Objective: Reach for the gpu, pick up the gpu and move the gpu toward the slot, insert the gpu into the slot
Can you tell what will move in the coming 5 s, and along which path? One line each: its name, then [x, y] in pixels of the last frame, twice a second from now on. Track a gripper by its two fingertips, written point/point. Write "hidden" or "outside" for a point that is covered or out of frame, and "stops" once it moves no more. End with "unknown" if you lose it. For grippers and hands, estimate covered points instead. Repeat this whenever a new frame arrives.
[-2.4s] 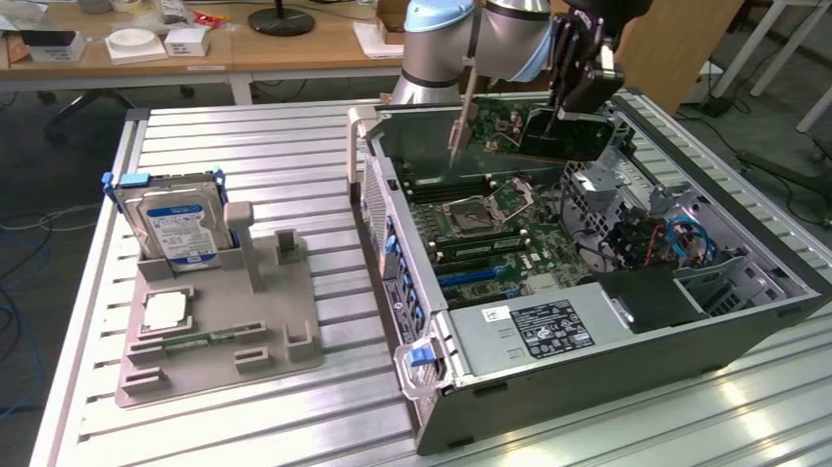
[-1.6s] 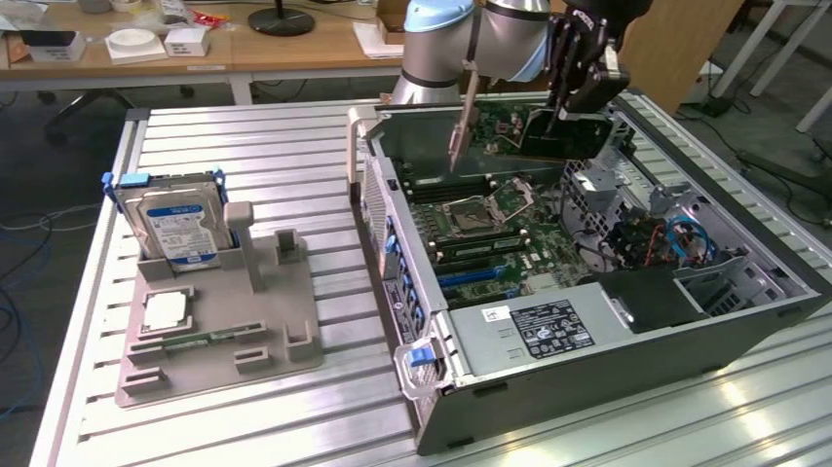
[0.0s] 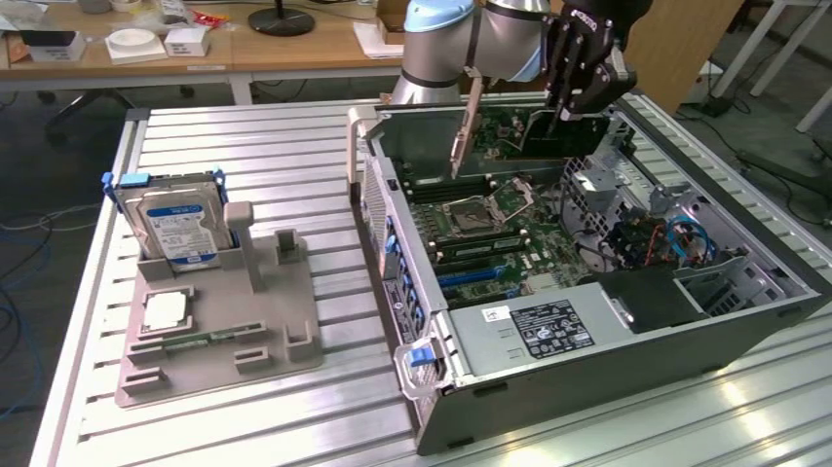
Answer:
green and black graphics card: [533, 132] [533, 132] [533, 133] [533, 135] [533, 136] [532, 138] [531, 141] [530, 143] stops
gripper: [548, 129]/[555, 139] [549, 129]/[555, 139] [550, 130]/[557, 139] [549, 133]/[556, 142] [549, 134]/[555, 144] [548, 135]/[555, 145] [547, 137]/[554, 146] [546, 139]/[553, 148] [546, 141]/[552, 150] stops

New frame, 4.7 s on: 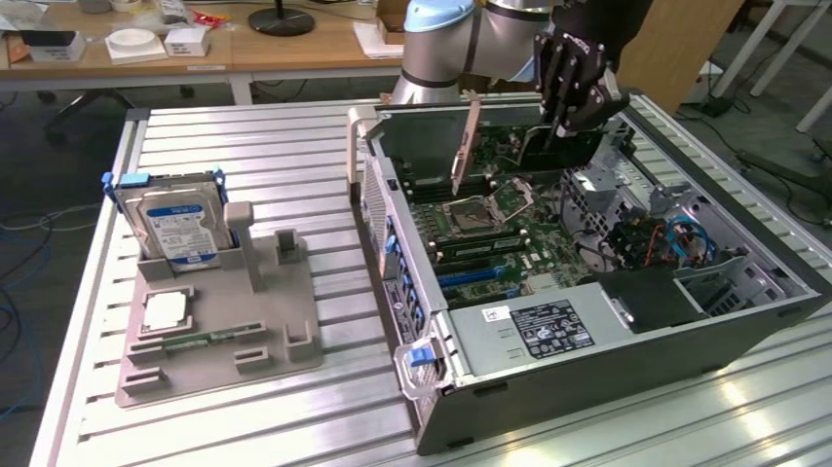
green and black graphics card: [528, 148] [527, 150] [526, 152] [524, 154] [523, 156] [521, 157] [519, 159] [516, 162] [514, 165] [511, 168] [508, 170]
gripper: [544, 144]/[551, 153] [543, 146]/[549, 155] [542, 147]/[548, 157] [541, 148]/[547, 157] [540, 149]/[547, 158] [539, 151]/[546, 160] [535, 152]/[542, 161] [532, 155]/[538, 164] [530, 158]/[536, 168] [527, 161]/[534, 171] [524, 163]/[531, 173]

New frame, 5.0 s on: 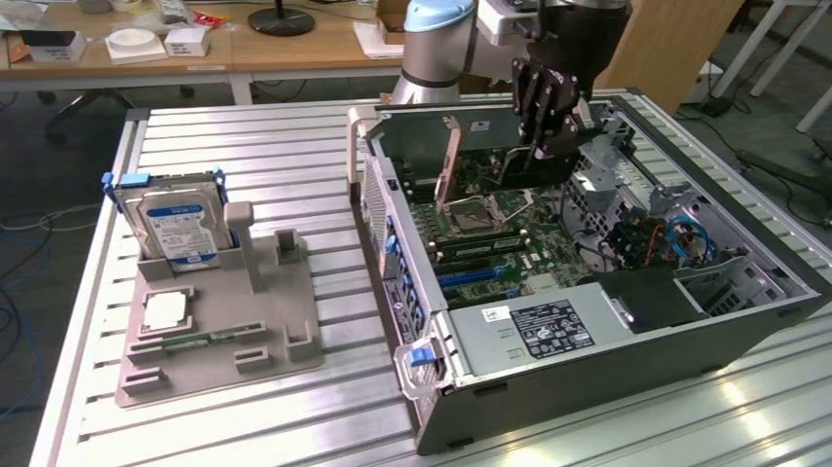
green and black graphics card: [508, 170] [506, 173] [505, 176] [503, 179] [502, 182] [501, 183] [501, 184] [499, 187] [498, 189] stops
gripper: [524, 163]/[531, 173] [521, 165]/[527, 175] [520, 169]/[526, 178] [519, 172]/[525, 181] [518, 175]/[524, 184] [517, 176]/[523, 186] [516, 178]/[522, 187] [516, 181]/[521, 190] [514, 182]/[520, 192] stops

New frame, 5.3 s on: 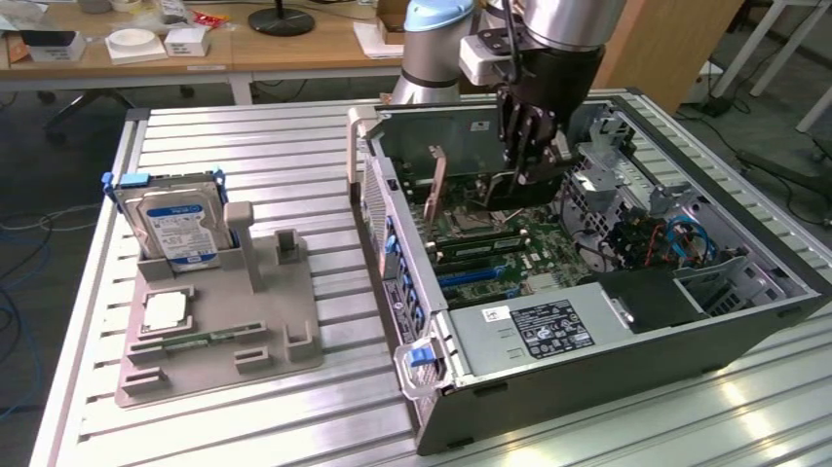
green and black graphics card: [494, 195] [493, 196] [492, 197] [491, 198] [492, 201] [493, 203] [492, 205] [492, 207] [489, 211] [487, 215] [485, 217]
gripper: [510, 186]/[516, 196] [508, 189]/[514, 199] [507, 191]/[513, 200] [508, 192]/[514, 202] [508, 194]/[514, 204] [509, 196]/[515, 205] [510, 197]/[515, 207] [509, 200]/[514, 210] [506, 203]/[512, 212] [504, 208]/[509, 217] [501, 211]/[507, 220]

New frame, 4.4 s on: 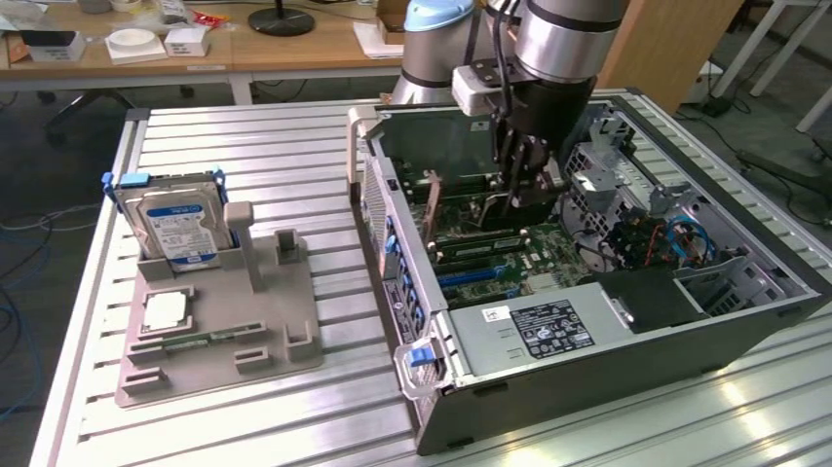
green and black graphics card: [487, 214] [486, 217] [484, 219] [484, 221] [484, 221] [483, 223] [482, 225] [481, 227] [480, 229] stops
gripper: [504, 207]/[510, 216] [502, 210]/[507, 220] [500, 212]/[506, 222] [501, 213]/[506, 223] [501, 214]/[506, 223] [501, 215]/[507, 225] [500, 217]/[506, 227] [499, 219]/[504, 229] [498, 222]/[503, 232] stops

